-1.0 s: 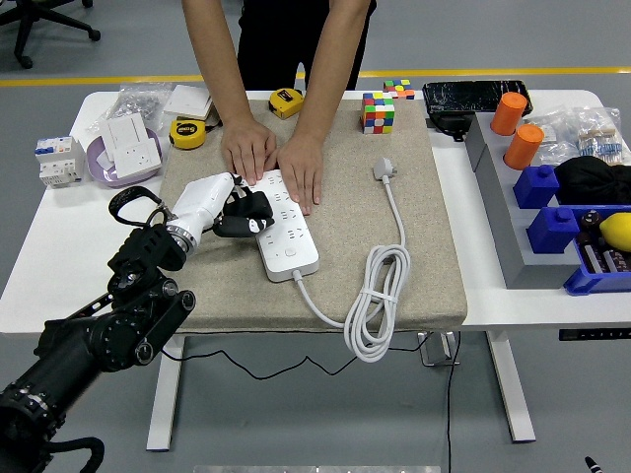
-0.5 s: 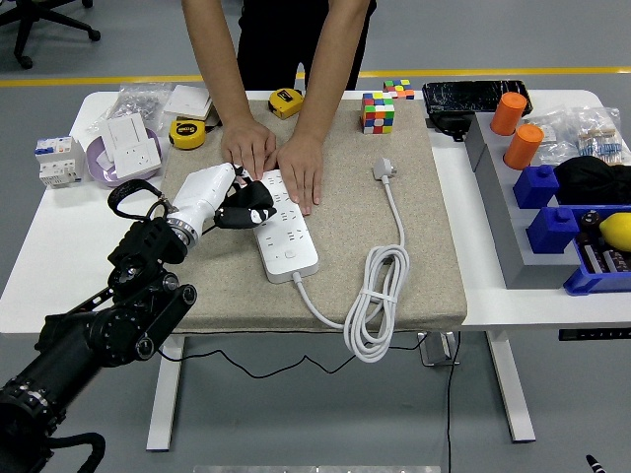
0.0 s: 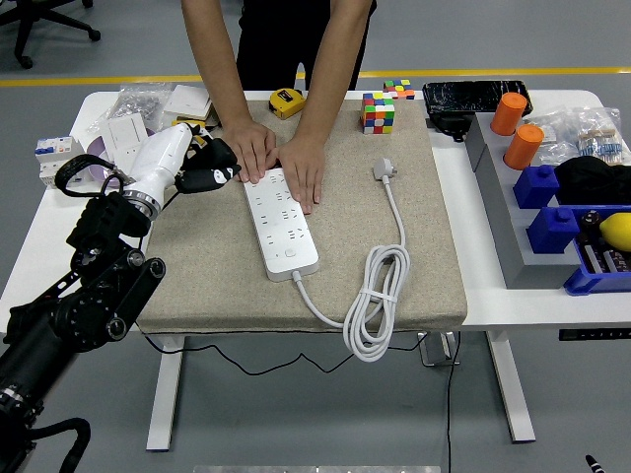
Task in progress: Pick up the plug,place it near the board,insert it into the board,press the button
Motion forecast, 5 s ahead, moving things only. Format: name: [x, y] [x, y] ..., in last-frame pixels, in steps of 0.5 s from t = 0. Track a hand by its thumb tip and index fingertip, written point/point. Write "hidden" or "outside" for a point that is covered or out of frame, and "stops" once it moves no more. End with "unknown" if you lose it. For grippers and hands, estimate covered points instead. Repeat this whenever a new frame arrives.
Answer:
black power adapter plug: [213, 167] [194, 203] [196, 226] [197, 235] stops
left robot hand: [238, 169]/[227, 150] [218, 206]/[207, 187] [220, 229]/[209, 209] [212, 218]/[198, 199] [143, 138]/[112, 102] [3, 147]/[15, 87] [12, 150]/[21, 99] [66, 115]/[56, 95] [118, 125]/[79, 90] [128, 136]/[73, 88] [119, 162]/[46, 101]
right robot hand: [588, 457]/[626, 471] [588, 457]/[626, 471] [588, 458]/[626, 471] [587, 459]/[626, 471] [584, 458]/[624, 471] [582, 461]/[622, 471] [582, 463]/[622, 471] [576, 459]/[616, 471] [574, 453]/[615, 471] [571, 454]/[612, 471] [570, 459]/[611, 471]
human hand on the left: [270, 154]/[261, 175] [269, 155]/[260, 175] [256, 60]/[251, 74] [219, 14]/[215, 21] outside outside outside outside outside outside outside
human hand on the right: [267, 166]/[297, 199] [267, 164]/[299, 190] [352, 54]/[360, 68] outside outside outside outside outside outside outside outside

